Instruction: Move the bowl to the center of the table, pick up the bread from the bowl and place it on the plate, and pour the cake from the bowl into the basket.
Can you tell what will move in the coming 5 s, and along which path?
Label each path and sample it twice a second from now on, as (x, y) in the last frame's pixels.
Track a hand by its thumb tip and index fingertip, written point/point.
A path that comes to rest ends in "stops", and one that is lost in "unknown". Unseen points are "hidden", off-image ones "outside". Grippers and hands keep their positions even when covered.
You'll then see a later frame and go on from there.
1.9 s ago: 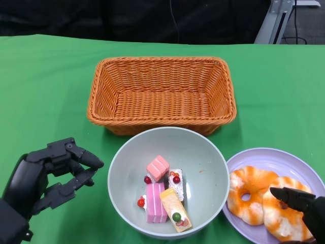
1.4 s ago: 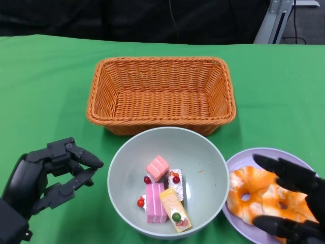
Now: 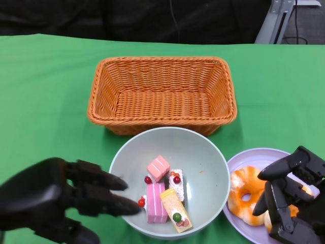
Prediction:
pale blue-green bowl: (169, 183) (169, 183) (167, 181) (167, 184) (165, 184) (171, 178) (180, 175) (190, 172) (210, 128) (230, 84) (221, 45)
salmon-pink striped cake: (157, 169) (157, 169) (153, 169) (154, 170) (151, 171) (158, 166) (166, 162) (174, 158) (192, 120) (211, 82) (198, 51)
bright pink striped cake: (155, 203) (155, 203) (154, 202) (154, 203) (154, 203) (160, 196) (163, 194) (167, 192) hidden hidden hidden
yellow cake with green berry: (176, 210) (176, 210) (175, 208) (175, 211) (176, 209) (180, 204) (186, 199) (192, 194) (210, 142) (229, 90) hidden
chocolate cake with white topping: (176, 185) (176, 185) (173, 182) (173, 185) (172, 182) (179, 178) (185, 177) (192, 176) hidden hidden hidden
left robot hand: (98, 242)/(140, 209) (122, 243)/(151, 237) (125, 243)/(158, 230) (125, 243)/(154, 233) (135, 243)/(162, 237) (139, 241)/(162, 227) (139, 226)/(159, 211) (139, 211)/(155, 195) (172, 167)/(183, 144) (206, 123)/(210, 94) (213, 80)/(211, 49)
right robot hand: (253, 215)/(258, 176) (248, 219)/(252, 180) (243, 226)/(244, 188) (243, 228)/(245, 190) (243, 230)/(243, 193) (242, 231)/(241, 195) (240, 231)/(239, 196) (239, 231)/(237, 197) (239, 233)/(236, 200) (239, 234)/(235, 204) (239, 236)/(235, 207)

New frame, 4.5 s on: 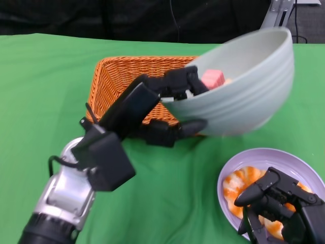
pale blue-green bowl: (230, 84) (221, 45) (211, 50) (212, 62) (207, 63) (207, 55) (207, 48) (206, 44) (202, 45) (207, 38) (215, 24)
salmon-pink striped cake: (211, 82) (198, 51) hidden hidden hidden hidden hidden hidden (147, 108) stops
yellow cake with green berry: (229, 90) hidden hidden (159, 77) (127, 90) hidden hidden hidden hidden hidden hidden
left robot hand: (206, 123)/(210, 94) (213, 80)/(211, 49) (211, 65)/(199, 41) (207, 64)/(194, 45) (199, 60)/(185, 45) (197, 45)/(182, 34) (194, 30)/(179, 24) (190, 20)/(175, 19) (183, 16)/(169, 22) (189, 7)/(174, 12) (202, 5)/(185, 3)
right robot hand: (239, 234)/(235, 204) (239, 236)/(235, 207) (238, 239)/(234, 211) (236, 242)/(232, 213) (236, 243)/(232, 215) (236, 243)/(232, 217) (236, 243)/(232, 219) (236, 243)/(232, 220) (237, 243)/(232, 220) (237, 243)/(233, 221) (236, 242)/(232, 218)

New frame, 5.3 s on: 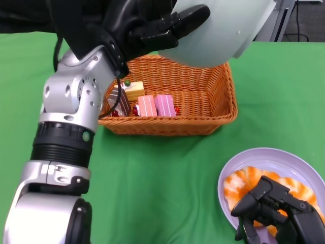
pale blue-green bowl: (217, 15) (213, 64) (202, 98) (177, 126) (153, 166) (150, 188) (145, 186) (145, 183) (145, 180) (145, 177) (145, 177)
left robot hand: (209, 9)/(190, 0) (182, 80)/(180, 62) (154, 136)/(163, 117) (124, 173)/(134, 162) (103, 214)/(110, 206) (101, 235)/(107, 227) (102, 233)/(109, 226) (109, 221)/(122, 216) (117, 210)/(135, 207) (125, 198)/(148, 198) (129, 223)/(143, 223)
right robot hand: (236, 240)/(231, 214) (235, 238)/(230, 212) (234, 236)/(230, 210) (235, 235)/(230, 209) (235, 235)/(231, 209) (236, 235)/(231, 209) (236, 237)/(232, 211) (234, 239)/(230, 212) (232, 240)/(227, 214) (230, 242)/(225, 216) (216, 243)/(211, 231)

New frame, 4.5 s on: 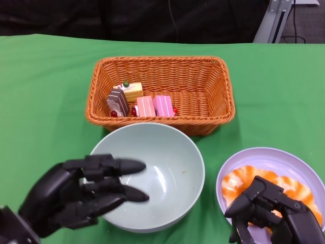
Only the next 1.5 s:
left robot hand: (125, 198)/(148, 198) (129, 223)/(143, 223) (133, 242)/(138, 243) (131, 234)/(137, 243)
right robot hand: (230, 242)/(225, 216) (216, 243)/(211, 231) (205, 243)/(201, 240) (207, 243)/(205, 225)

